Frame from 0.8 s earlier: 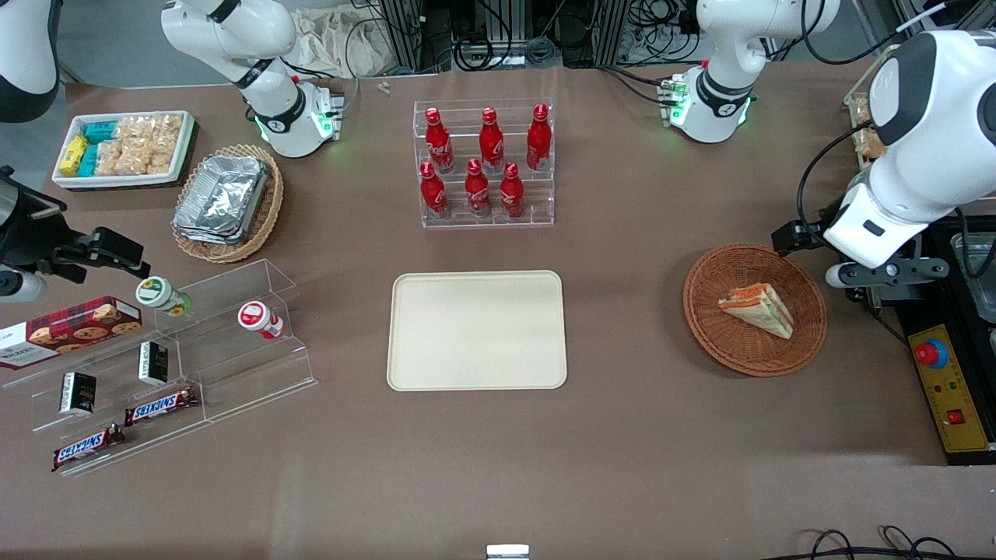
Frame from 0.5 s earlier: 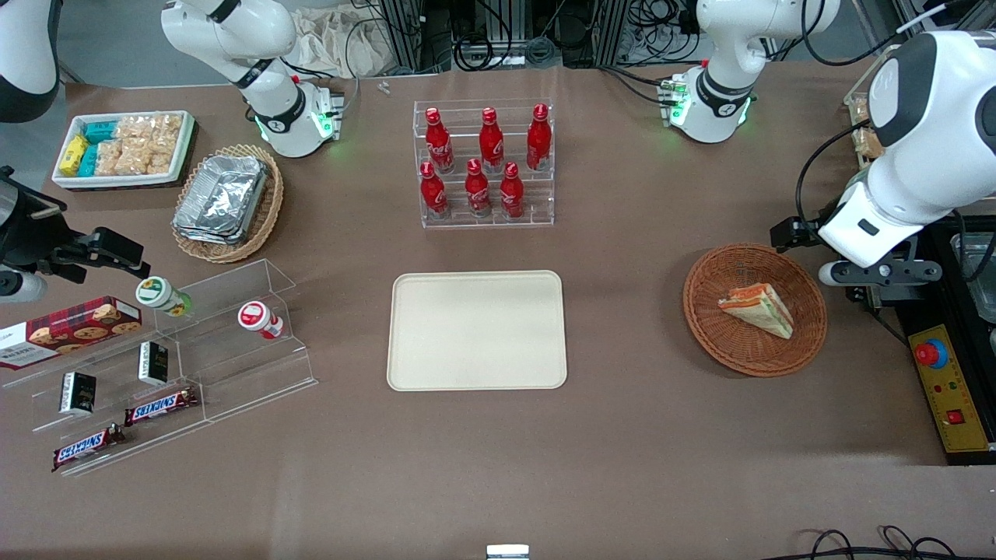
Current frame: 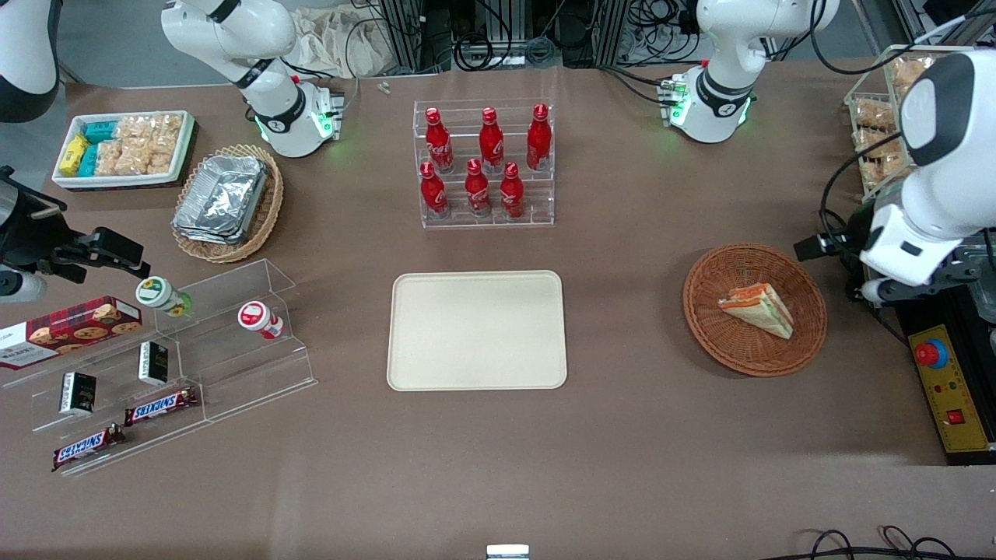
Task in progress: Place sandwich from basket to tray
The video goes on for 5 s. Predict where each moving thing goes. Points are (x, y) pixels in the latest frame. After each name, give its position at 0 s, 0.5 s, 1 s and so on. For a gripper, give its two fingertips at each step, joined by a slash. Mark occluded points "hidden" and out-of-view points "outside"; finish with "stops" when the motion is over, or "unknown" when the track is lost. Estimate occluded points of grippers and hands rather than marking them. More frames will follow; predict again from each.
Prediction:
triangular sandwich: (759, 308) (759, 308) (761, 308) (762, 308) (763, 308) hidden hidden hidden hidden hidden (546, 316)
right gripper: (870, 296)/(876, 277) (843, 308)/(847, 284) (815, 312)/(822, 289) (787, 316)/(798, 294) (742, 319)/(755, 300) (663, 318)/(679, 307) (585, 318)/(603, 315) (546, 319)/(566, 319) (556, 322)/(580, 322) (594, 324)/(621, 326) (624, 325)/(655, 328)

